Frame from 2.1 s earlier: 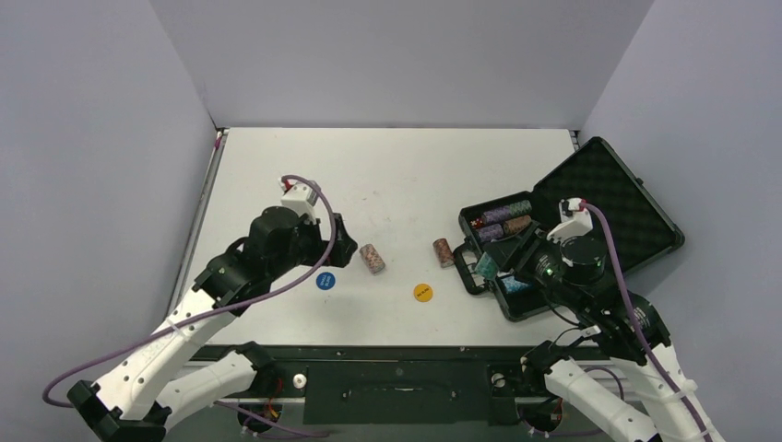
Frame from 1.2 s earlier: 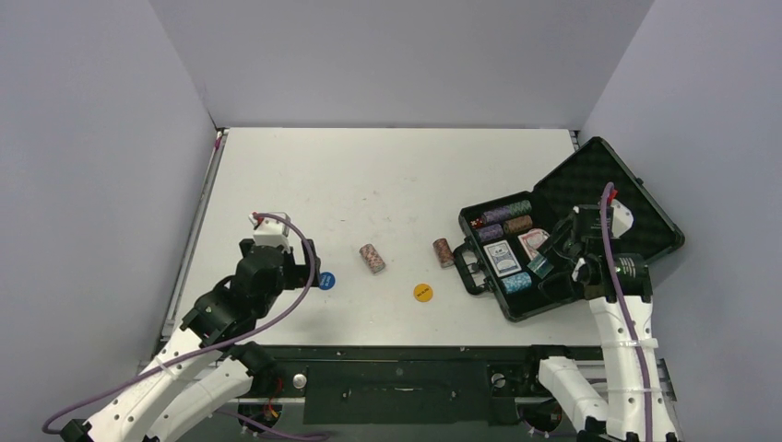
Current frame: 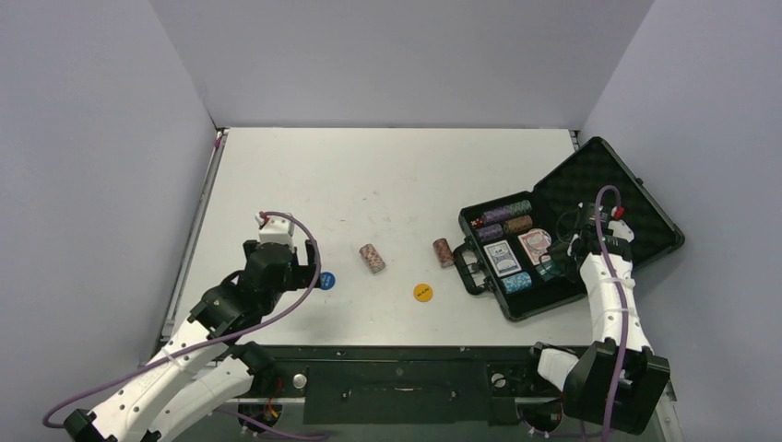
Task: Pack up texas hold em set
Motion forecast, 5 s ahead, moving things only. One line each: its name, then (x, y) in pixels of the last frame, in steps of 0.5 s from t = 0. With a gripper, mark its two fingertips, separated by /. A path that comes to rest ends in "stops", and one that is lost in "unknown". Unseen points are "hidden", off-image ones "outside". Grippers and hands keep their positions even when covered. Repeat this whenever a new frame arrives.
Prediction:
left gripper: (248, 242)/(310, 241) (250, 242)/(313, 241) (251, 242)/(314, 241) (250, 242)/(312, 241) (246, 242)/(309, 241) (246, 242)/(309, 241) (246, 242)/(309, 241) (246, 242)/(309, 241) (251, 243)/(313, 239) (260, 247)/(321, 240) (282, 273)/(327, 264)
right gripper: (551, 277)/(542, 258) (549, 274)/(541, 255) (547, 277)/(540, 258) (546, 280)/(540, 260) (547, 281)/(540, 258) (553, 282)/(540, 252) (564, 281)/(545, 247) (567, 277)/(553, 237) (554, 284)/(533, 236) (540, 295)/(511, 246) (524, 301)/(492, 258)

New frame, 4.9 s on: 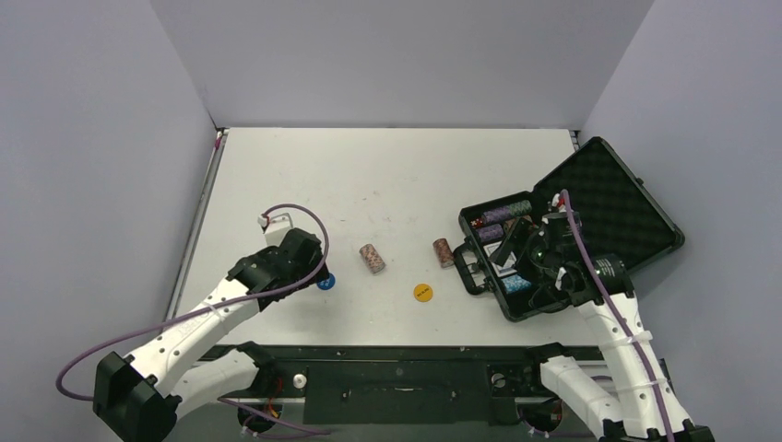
blue round blind button: (325, 281) (325, 281) (325, 281) (325, 281) (323, 281) (321, 281) (322, 282) (324, 284) hidden (380, 262) (403, 273)
left gripper: (281, 271)/(326, 264) (286, 287)/(332, 271) (294, 289)/(341, 276) (299, 289)/(343, 280) (303, 288)/(339, 280) (309, 286)/(334, 280) (311, 286)/(334, 281) (316, 287)/(338, 283) (341, 279)/(359, 275) (373, 271)/(384, 254) (397, 281)/(406, 264)
right gripper: (525, 302)/(492, 258) (513, 300)/(486, 260) (513, 302)/(486, 262) (510, 299)/(482, 260) (506, 293)/(477, 254) (504, 291)/(475, 253) (503, 296)/(475, 257) (501, 300)/(471, 261) (497, 298)/(468, 262) (477, 288)/(458, 257) (459, 283)/(447, 252)

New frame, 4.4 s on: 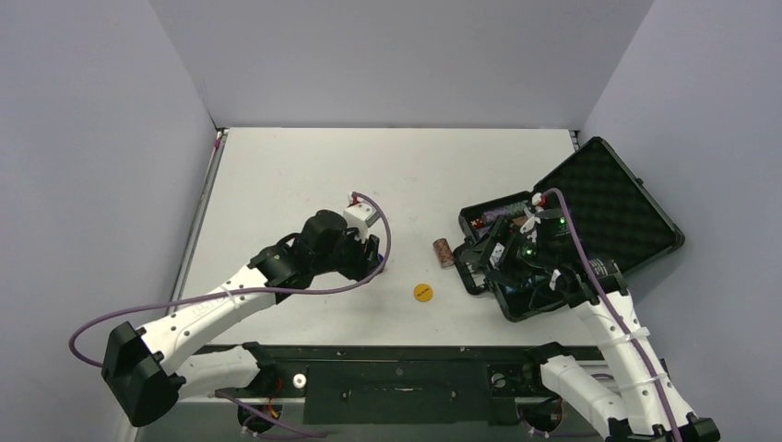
blue round blind button: (378, 261) (401, 272) (424, 282) (425, 284) (425, 286) (425, 285) (434, 279) (468, 260) (481, 263) (491, 267) (497, 259)
left gripper: (370, 270)/(381, 253) (394, 280)/(404, 263) (419, 290)/(426, 273) (421, 293)/(427, 276) (422, 294)/(428, 276) (416, 300)/(420, 250) (381, 276)/(400, 244) (274, 228)/(336, 247) (248, 233)/(308, 236) (230, 237)/(285, 228) (227, 234)/(281, 223)
right gripper: (479, 288)/(459, 258) (461, 283)/(448, 253) (444, 278)/(436, 248) (438, 283)/(434, 262) (432, 288)/(430, 278) (431, 288)/(429, 278) (439, 282)/(437, 272) (474, 263)/(471, 253) (487, 265)/(483, 256) (497, 270)/(493, 261) (504, 262)/(499, 254)

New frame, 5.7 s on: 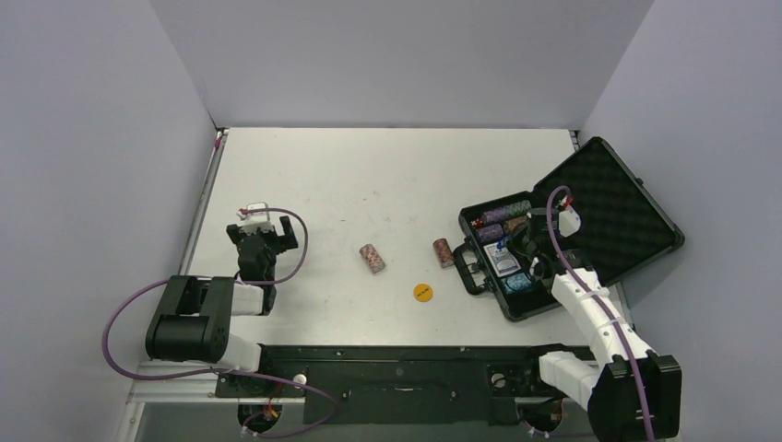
right gripper: (511, 247)/(505, 238) (510, 256)/(503, 247) (503, 252)/(498, 242) (505, 260)/(497, 247) (511, 271)/(497, 258) (488, 285)/(473, 267) (449, 285)/(430, 269) (416, 289)/(383, 280) (430, 296)/(382, 288) (446, 299)/(393, 289) (448, 297)/(396, 287)

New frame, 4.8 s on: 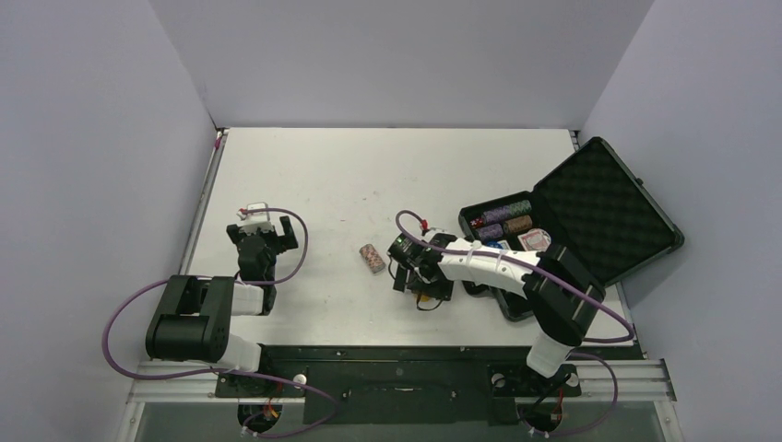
yellow round blind button: (423, 292) (423, 292) (423, 293) (422, 294) (421, 295) (412, 297) (408, 293) (411, 289) (427, 279) (461, 271) (486, 266)
right gripper: (448, 298)/(396, 288) (447, 294)/(397, 285) (447, 295)/(401, 287) (441, 296)/(405, 290) (434, 295)/(408, 292) (424, 296)/(400, 293) (420, 292)/(395, 289) (423, 288)/(399, 285) (439, 279)/(415, 277) (472, 271)/(449, 267) (497, 266)/(475, 261)

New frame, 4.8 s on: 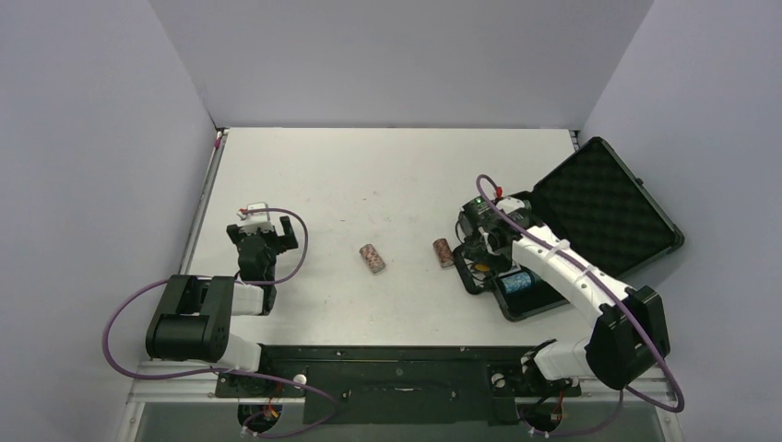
yellow round blind button: (481, 266) (494, 266) (505, 266) stops
left gripper: (230, 227)/(285, 217) (230, 227)/(285, 217) (230, 227)/(285, 217) (230, 227)/(285, 217) (230, 227)/(285, 217) (230, 227)/(285, 217) (230, 227)/(285, 217) (229, 226)/(284, 215) (218, 209)/(271, 187) (256, 199)/(293, 199) (322, 205)/(341, 239)
right gripper: (492, 266)/(470, 261) (505, 265)/(483, 260) (515, 264)/(494, 258) (517, 264)/(489, 253) (523, 256)/(484, 242) (512, 245)/(469, 234) (494, 238)/(449, 232) (485, 268)/(441, 262) (468, 252)/(423, 249) (461, 245)/(416, 242) (463, 245)/(425, 243)

